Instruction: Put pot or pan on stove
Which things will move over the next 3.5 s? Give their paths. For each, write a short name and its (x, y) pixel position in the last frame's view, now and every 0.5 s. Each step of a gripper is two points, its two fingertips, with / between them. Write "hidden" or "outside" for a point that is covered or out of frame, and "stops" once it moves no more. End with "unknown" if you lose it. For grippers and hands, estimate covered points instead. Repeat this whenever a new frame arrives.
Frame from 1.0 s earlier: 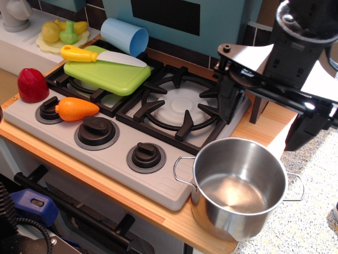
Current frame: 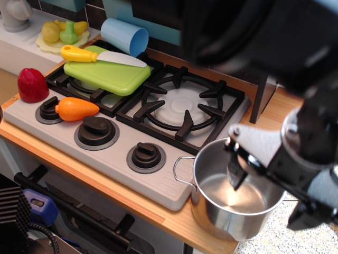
stainless steel pot: (238, 188) (238, 188) (238, 188) (229, 190) (221, 167) (212, 87) (201, 66) (196, 49)
black robot gripper: (235, 190)/(290, 229) (234, 197)/(286, 232) (230, 212)/(278, 241) (249, 221)/(268, 235) (255, 194)/(266, 204) (245, 114)/(253, 121) (229, 88)/(237, 95) (219, 67)/(226, 75)

